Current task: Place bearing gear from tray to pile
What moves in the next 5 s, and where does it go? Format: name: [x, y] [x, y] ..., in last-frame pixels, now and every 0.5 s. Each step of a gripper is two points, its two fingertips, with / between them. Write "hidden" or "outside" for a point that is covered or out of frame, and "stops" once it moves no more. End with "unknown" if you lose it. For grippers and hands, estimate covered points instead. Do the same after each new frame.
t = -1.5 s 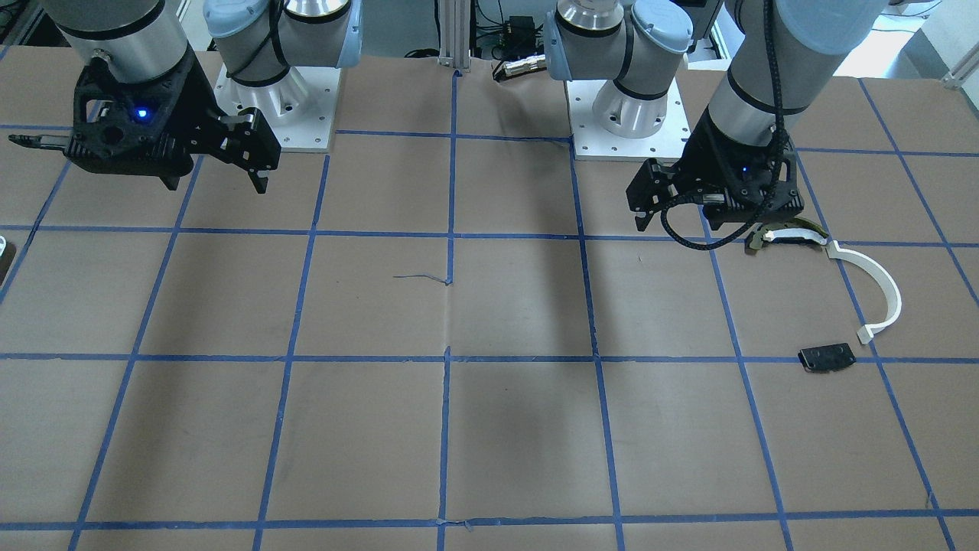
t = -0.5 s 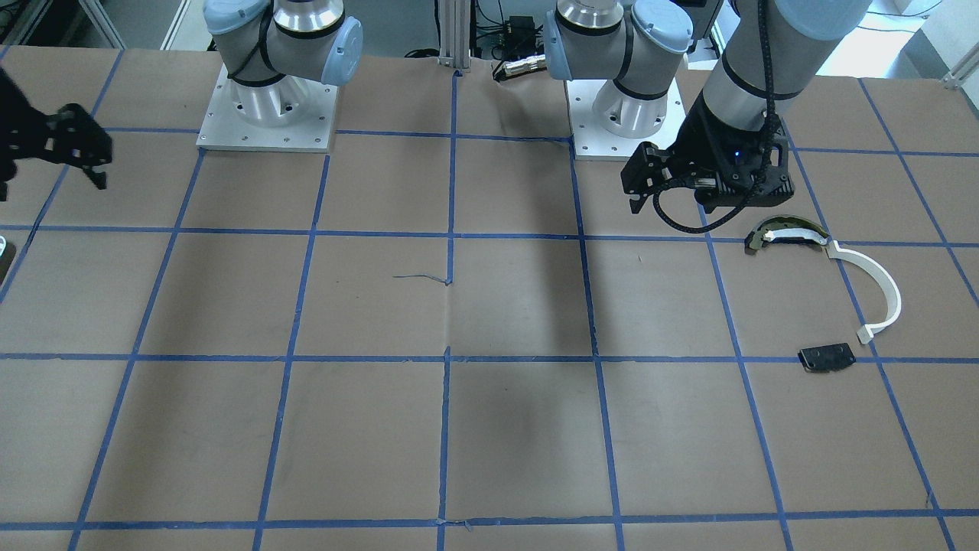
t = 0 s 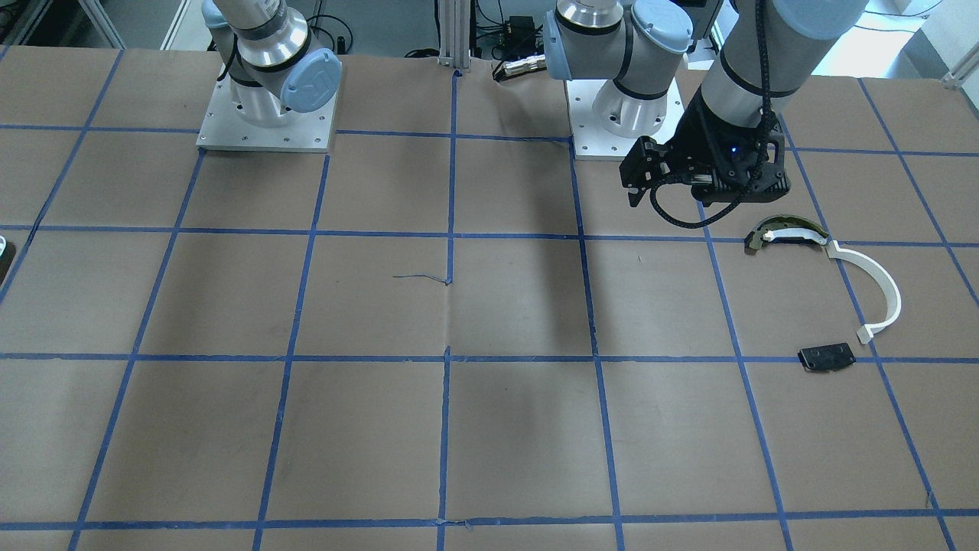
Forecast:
robot's right gripper: outside outside outside outside outside outside outside outside [165, 333]/[147, 337] [403, 327]/[388, 326] [510, 310]/[477, 306]

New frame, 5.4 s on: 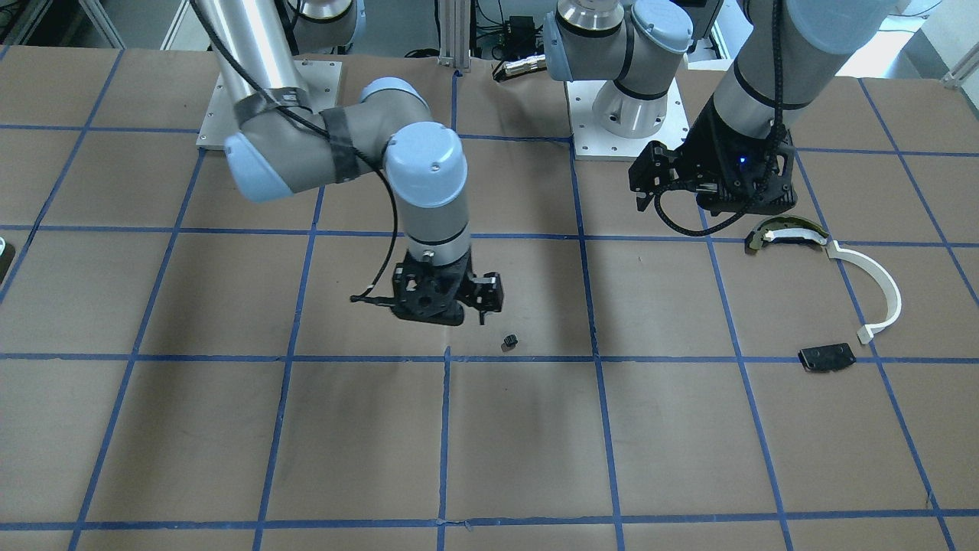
robot's left gripper: [707, 212]/[641, 207] [668, 252]/[603, 244] [601, 309]/[541, 292] [570, 343]/[519, 315] [561, 349]/[515, 319] [552, 357]/[509, 327] [545, 353]/[506, 324] [530, 344]/[514, 332] [533, 343]/[527, 338] [658, 351]/[649, 348] [818, 312]/[810, 311]
robot's right gripper: [478, 319]/[424, 313] [265, 333]/[198, 330] [30, 289]/outside outside outside outside outside outside outside outside [156, 347]/[139, 350]

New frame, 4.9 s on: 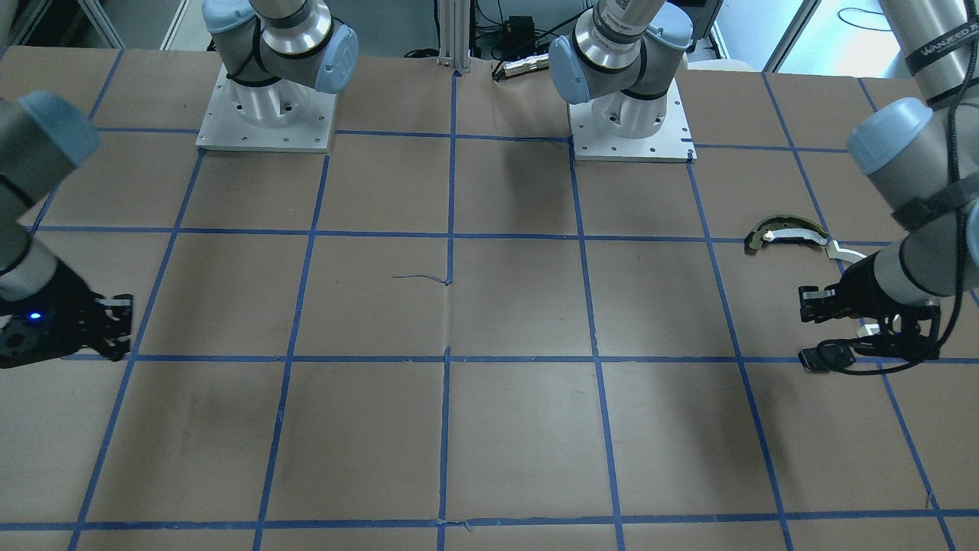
robot's left gripper: [809, 317]/[800, 316] [851, 286]/[843, 287] [857, 279]/[849, 280] [868, 274]/[829, 276] [871, 275]/[820, 276] [859, 279]/[821, 279] [871, 276]/[820, 275] [866, 276]/[825, 275] [868, 276]/[825, 275] [864, 288]/[809, 286] [750, 334]/[690, 327]
robot's right gripper: [129, 348]/[112, 352] [354, 325]/[340, 325] [470, 305]/[457, 304] [478, 311]/[456, 310] [354, 316]/[286, 319] [266, 213]/[186, 213] [257, 212]/[175, 211] stops

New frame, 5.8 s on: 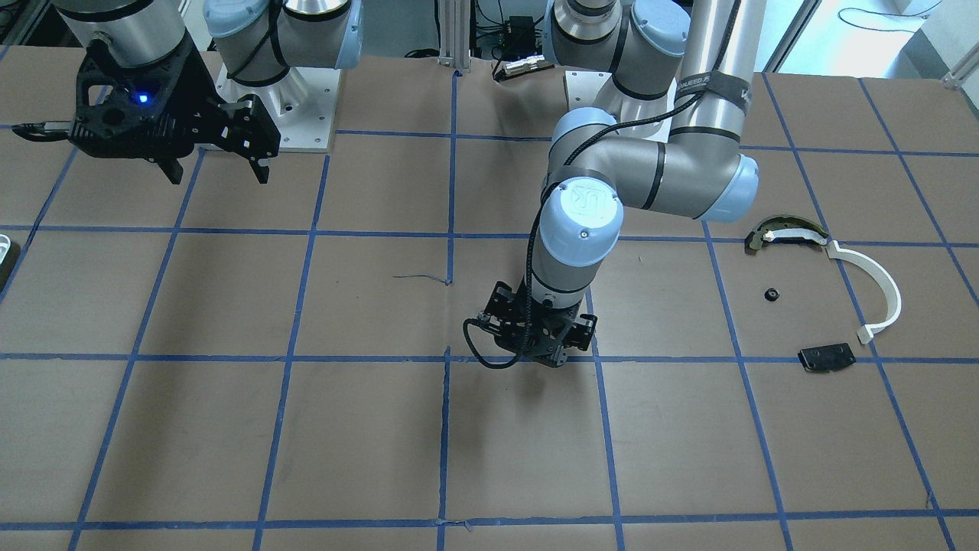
small black bearing gear: [483, 317] hidden hidden hidden hidden hidden hidden hidden hidden [804, 297] [800, 293]
robot's left gripper: [561, 347]/[507, 327] [527, 344]/[478, 321] [515, 331]/[469, 308] [511, 327]/[472, 306] [502, 326]/[476, 312] [497, 326]/[480, 317] [497, 326]/[485, 319] [594, 350]/[579, 346] [778, 339]/[764, 340] [813, 298]/[801, 300] [806, 289]/[796, 290]
robot's right gripper: [261, 179]/[181, 179] [260, 180]/[180, 179] [257, 189]/[176, 189] [247, 195]/[163, 198] [245, 194]/[162, 197] stops

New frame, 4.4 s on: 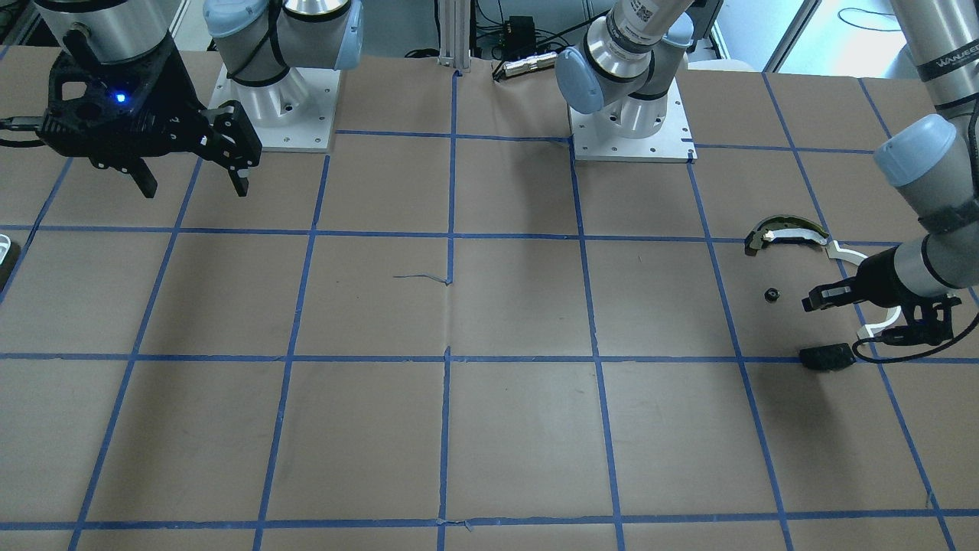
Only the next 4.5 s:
robot's left gripper: [815, 306]/[803, 307] [806, 290]/[795, 291] [805, 290]/[794, 291] [813, 293]/[788, 295] [837, 298]/[793, 300] [832, 297]/[772, 293] [741, 238]/[672, 228] [698, 213]/[629, 205] [704, 206]/[635, 199] [716, 203]/[647, 198]

